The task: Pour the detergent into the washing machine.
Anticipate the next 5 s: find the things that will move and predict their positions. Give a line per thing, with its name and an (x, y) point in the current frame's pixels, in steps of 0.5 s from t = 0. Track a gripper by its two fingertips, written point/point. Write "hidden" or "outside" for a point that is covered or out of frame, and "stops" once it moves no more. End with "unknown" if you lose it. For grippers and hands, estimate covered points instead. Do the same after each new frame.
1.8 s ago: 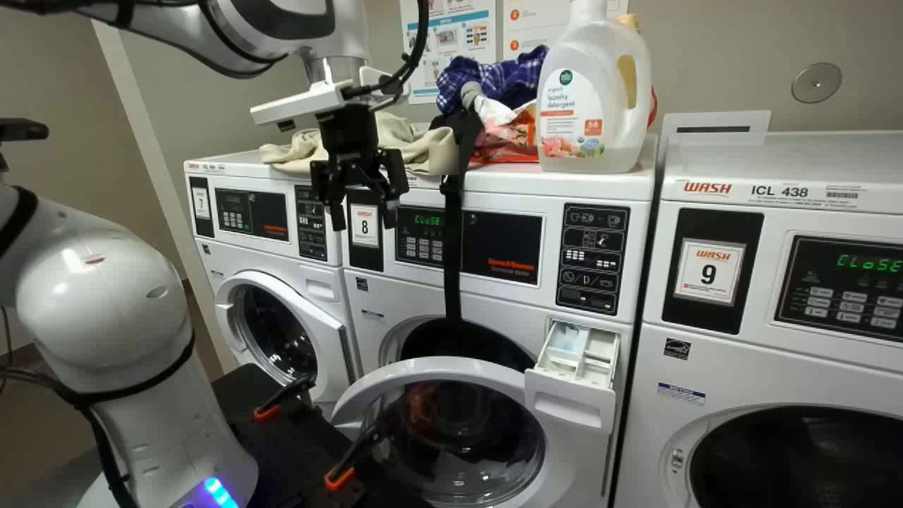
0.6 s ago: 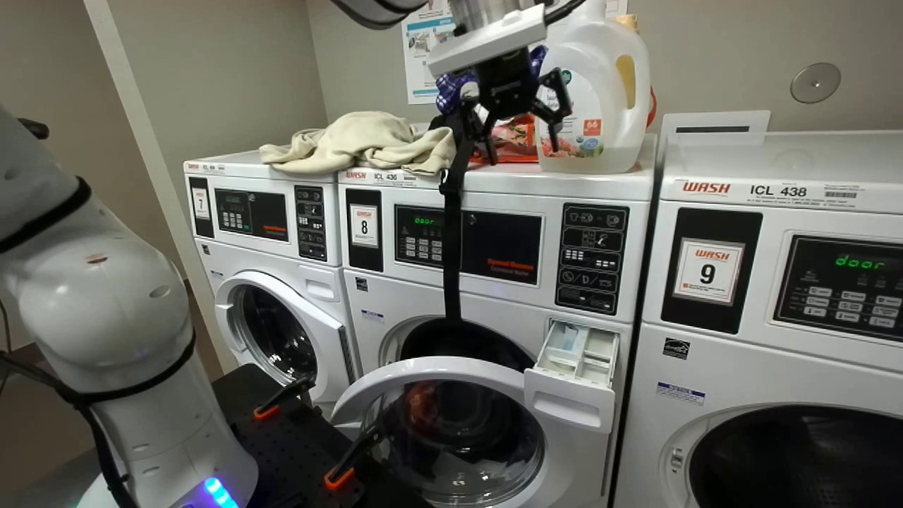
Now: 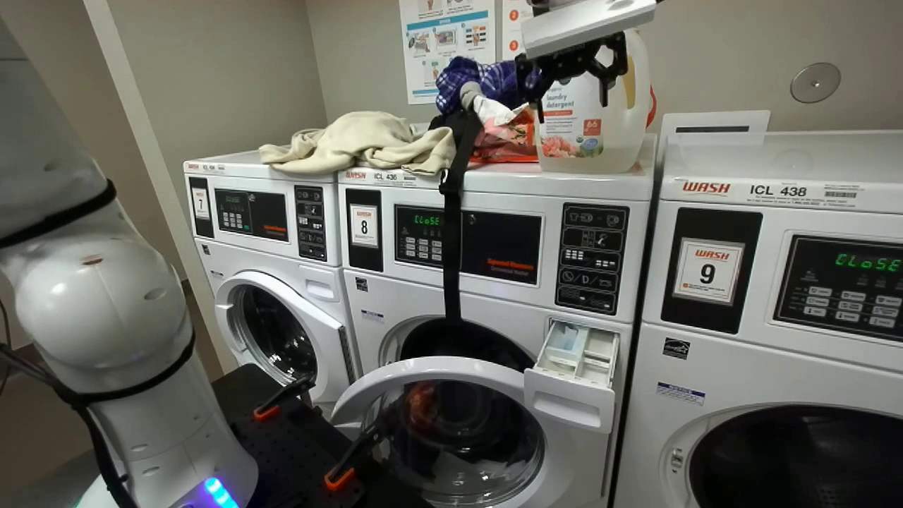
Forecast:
white laundry detergent bottle: (594, 93) (594, 93) (594, 93) (593, 93) (593, 93) (590, 92) (589, 92) (592, 91) (598, 83) (603, 74) (618, 42)
gripper: (603, 101)/(546, 117) (615, 79)/(556, 97) (636, 70)/(575, 87) (684, 70)/(617, 83) (695, 68)/(630, 80) (697, 84)/(635, 95) (690, 89)/(632, 98) (658, 95)/(633, 98) (654, 98)/(639, 99) (665, 83)/(650, 84) (691, 27)/(673, 32)

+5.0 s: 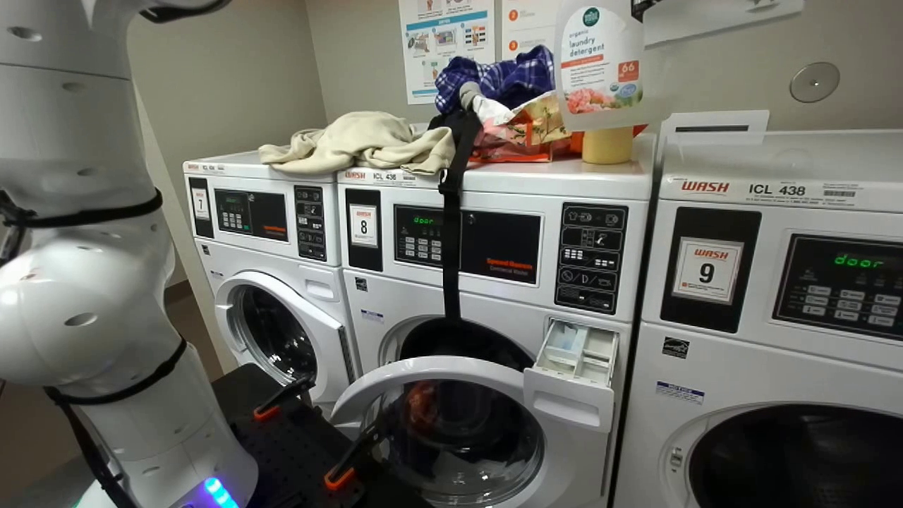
white laundry detergent bottle: (618, 42) (664, 59) (697, 93) (684, 163) (676, 195) (678, 212) (711, 216) (743, 226) (769, 257) (778, 287) (752, 342)
gripper: (691, 27)/(673, 32) (747, 18)/(726, 28) (786, 50)/(762, 64) (768, 114)/(744, 128) (733, 179)/(712, 192) (741, 141)/(721, 156) (770, 114)/(752, 130) (791, 166)/(776, 180) (813, 192)/(800, 207) (840, 212)/(828, 228) (822, 262)/(814, 279)

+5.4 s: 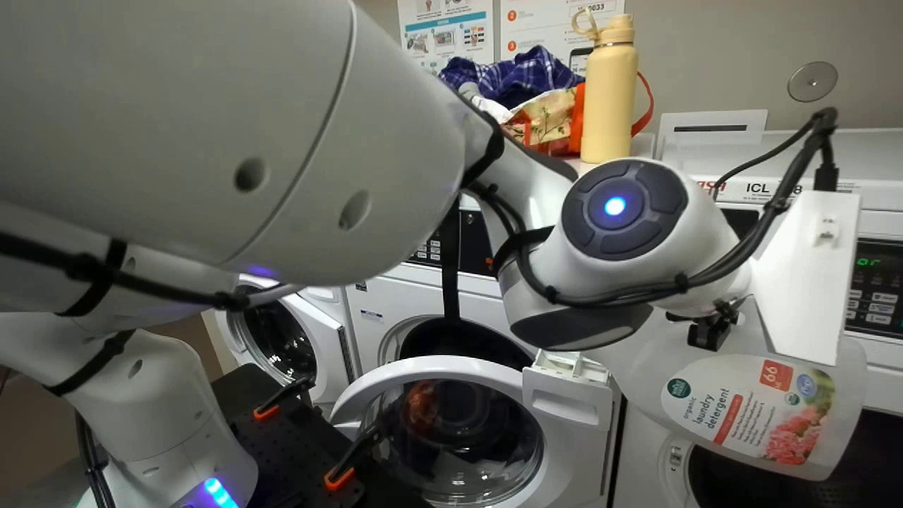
white laundry detergent bottle: (731, 385) (695, 347) (697, 303) (706, 278) (714, 266) (728, 259) (742, 253) (756, 248) (762, 236) (768, 225) (757, 183)
gripper: (734, 293)/(732, 311) (695, 268)/(694, 284) (699, 235)/(701, 251) (694, 211)/(698, 226) (690, 204)/(696, 219) (693, 199)/(700, 213) (696, 194)/(704, 208) (701, 188)/(710, 202) (707, 184)/(715, 199) (747, 164)/(749, 181) (772, 118)/(763, 137)

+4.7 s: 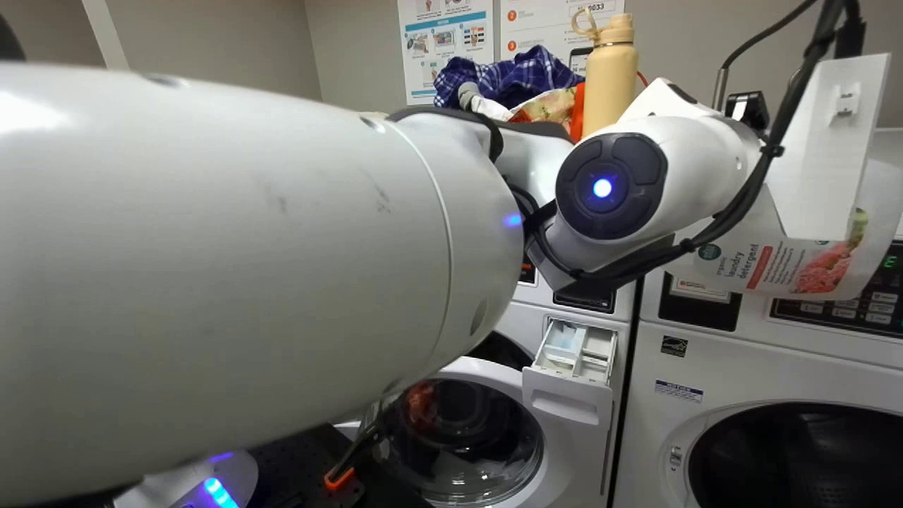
white laundry detergent bottle: (770, 220) (740, 155) (691, 109) (653, 87) (626, 75) (619, 69) (611, 70) (596, 66) (579, 64) (573, 77) (576, 85)
gripper: (763, 145)/(761, 164) (763, 91)/(752, 109) (736, 38)/(721, 55) (704, 24)/(688, 39) (684, 18)/(668, 30) (685, 22)/(668, 32) (677, 36)/(660, 43) (660, 47)/(644, 52) (648, 46)/(633, 50) (639, 53)/(624, 57) (633, 62)/(615, 65)

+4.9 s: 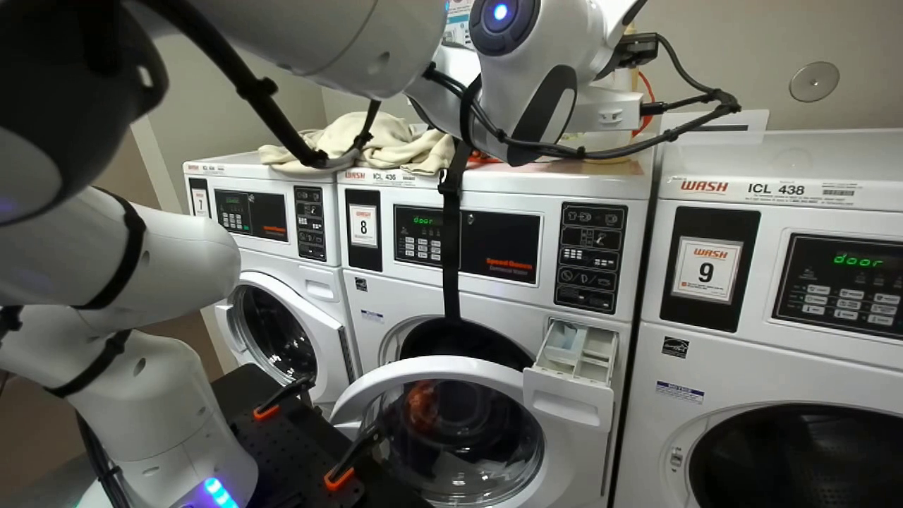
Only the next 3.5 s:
white laundry detergent bottle: (574, 85) (590, 90) stops
gripper: (633, 60)/(616, 63) (663, 33)/(615, 42) (676, 18)/(613, 32) (650, 8)/(590, 29) outside outside/(552, 32) outside/(585, 23) outside/(594, 22)

